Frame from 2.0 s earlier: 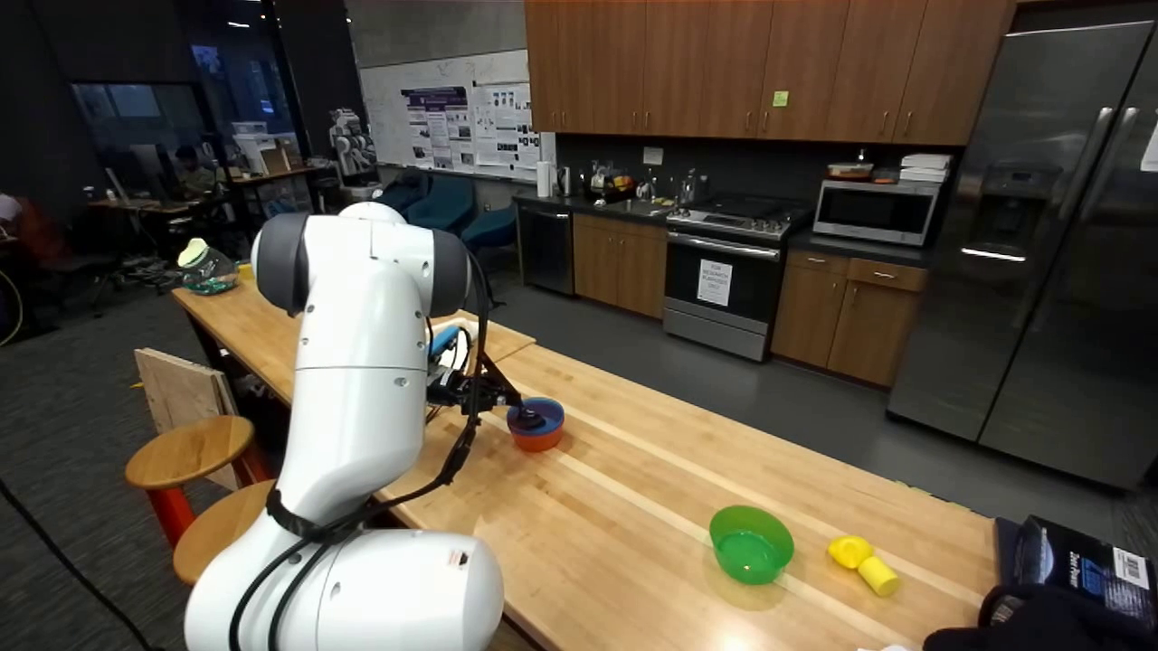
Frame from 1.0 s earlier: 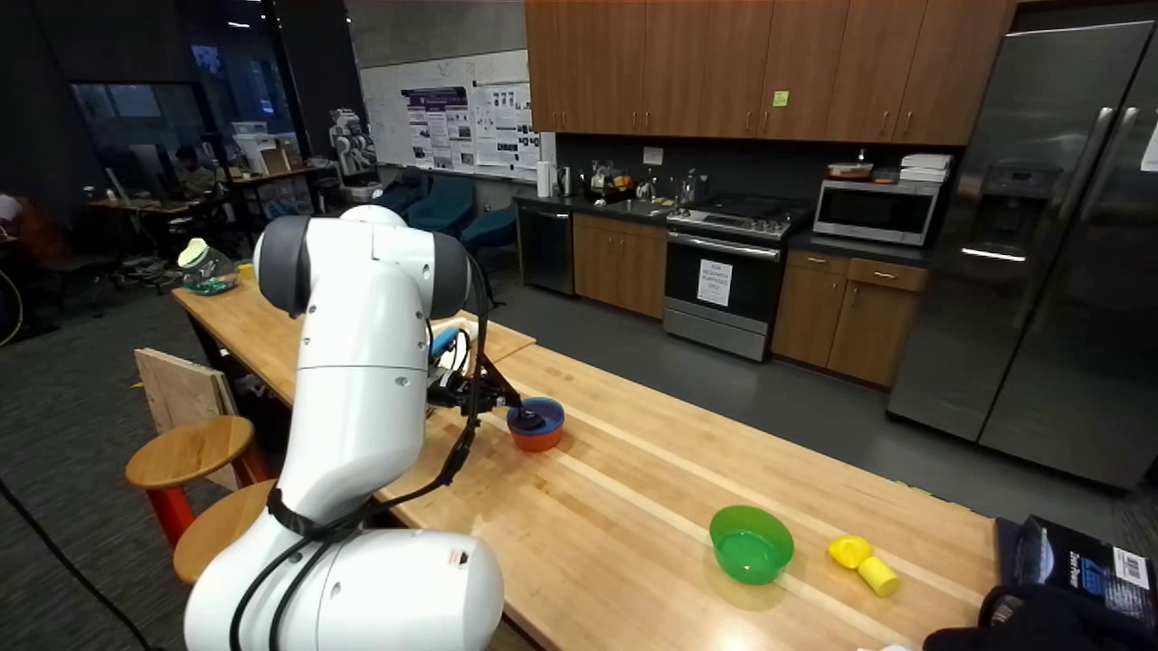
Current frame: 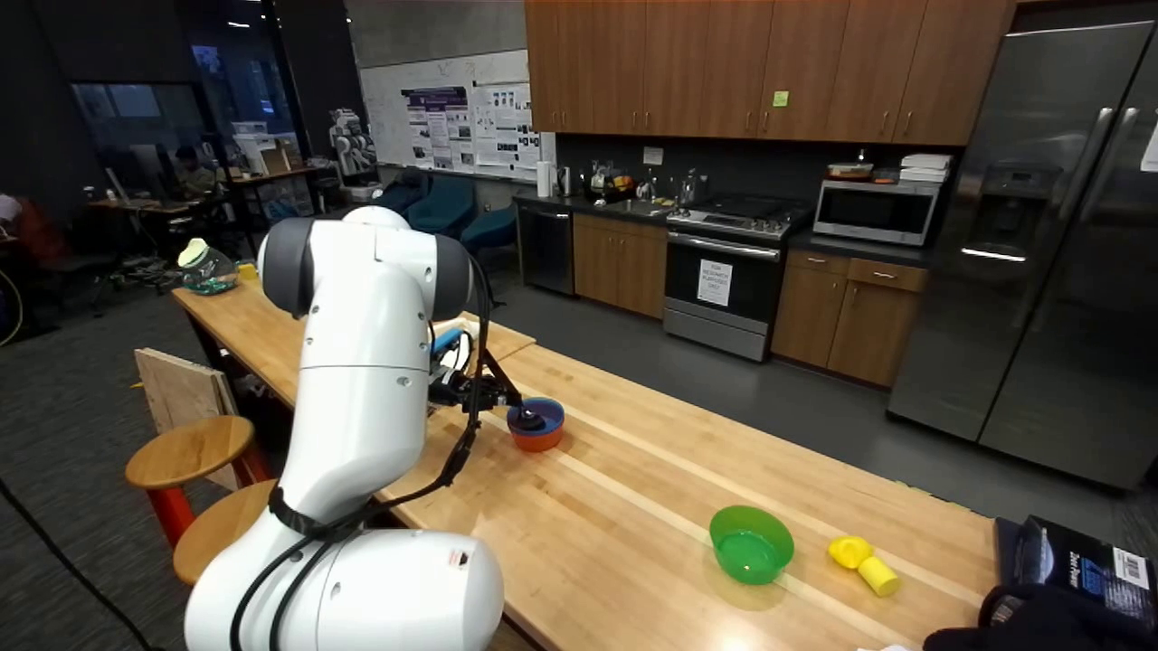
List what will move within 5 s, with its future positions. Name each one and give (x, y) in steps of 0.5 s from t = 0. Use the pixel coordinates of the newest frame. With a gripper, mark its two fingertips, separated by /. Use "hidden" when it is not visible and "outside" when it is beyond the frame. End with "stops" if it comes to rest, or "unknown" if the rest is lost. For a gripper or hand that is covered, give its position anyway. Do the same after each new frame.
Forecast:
black spoon: (510, 392) (514, 392) (521, 391) (526, 389) (521, 380) (515, 379) (512, 382) (508, 389) (506, 399) (511, 411) (514, 420)
gripper: (522, 400)/(521, 401) (525, 403)/(524, 404) (532, 404)/(532, 405) (537, 402)/(537, 403) (536, 388)/(535, 390) (524, 379)/(524, 381) (523, 382)/(523, 384) (518, 382)/(518, 385) (515, 403)/(515, 406) (524, 421)/(523, 424) (525, 424)/(524, 427)

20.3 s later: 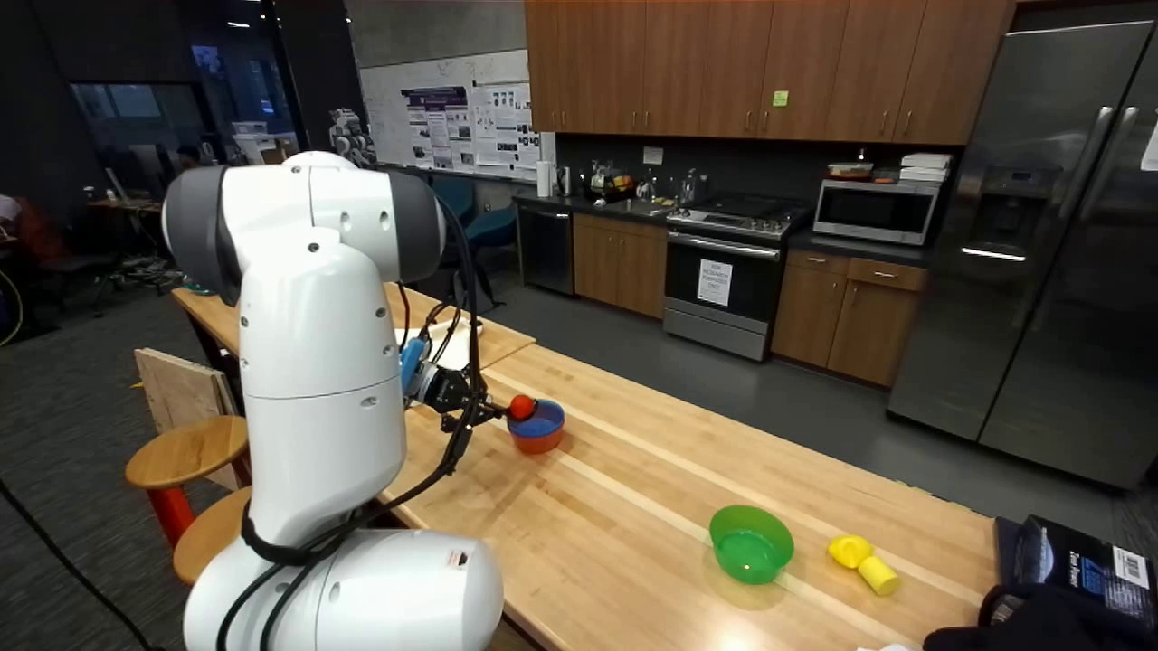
red toy fruit: (521, 407) (526, 404) (531, 405) (541, 408) (552, 413) (565, 417) (577, 423) (585, 431) (595, 438) (603, 442) (608, 445)
black spoon: (494, 412) (499, 411) (504, 411) (514, 413) (525, 418) (538, 422) (548, 429) (554, 434) (561, 439) (569, 444) (574, 447)
gripper: (505, 412)/(504, 416) (509, 410)/(507, 413) (515, 410)/(514, 413) (524, 412)/(522, 415) (536, 416)/(534, 420) (548, 420)/(546, 423) (559, 424)/(557, 428) (568, 433)/(566, 436) (576, 438)/(574, 440) (582, 440)/(580, 443) (594, 450)/(591, 452)

